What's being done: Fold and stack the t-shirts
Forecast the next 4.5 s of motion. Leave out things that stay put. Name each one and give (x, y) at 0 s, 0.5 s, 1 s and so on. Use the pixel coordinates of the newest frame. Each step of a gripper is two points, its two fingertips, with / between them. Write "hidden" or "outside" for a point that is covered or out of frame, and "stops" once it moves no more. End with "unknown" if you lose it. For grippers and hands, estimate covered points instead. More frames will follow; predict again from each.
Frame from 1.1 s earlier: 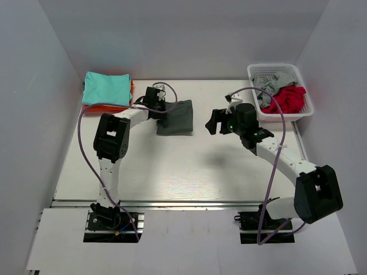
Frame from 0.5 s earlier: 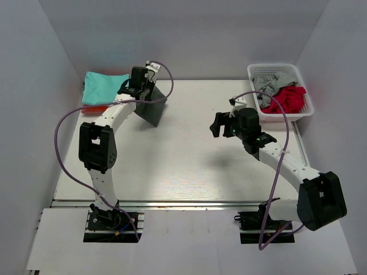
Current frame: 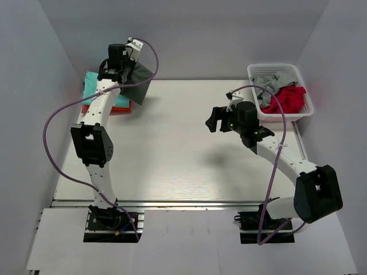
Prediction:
folded dark gray t-shirt: (136, 82) (118, 90) (107, 88) (106, 88) (105, 88) (104, 89) (102, 90) stops
robot's left gripper: (126, 70)/(126, 70) (107, 78)/(107, 78) (89, 80)/(92, 80) (71, 82)/(89, 79) (90, 66)/(90, 66) (96, 88)/(96, 88) (94, 87)/(98, 86) (77, 59)/(94, 55) (144, 114)/(160, 114) (153, 127)/(170, 130)
robot's right gripper: (206, 122)/(222, 119) (206, 115)/(222, 113) (205, 116)/(220, 113) (202, 115)/(218, 113) (202, 117)/(217, 114) (201, 120)/(216, 117) (200, 121)/(215, 118) (203, 119)/(218, 116) (212, 140)/(228, 138) (217, 145)/(233, 146)

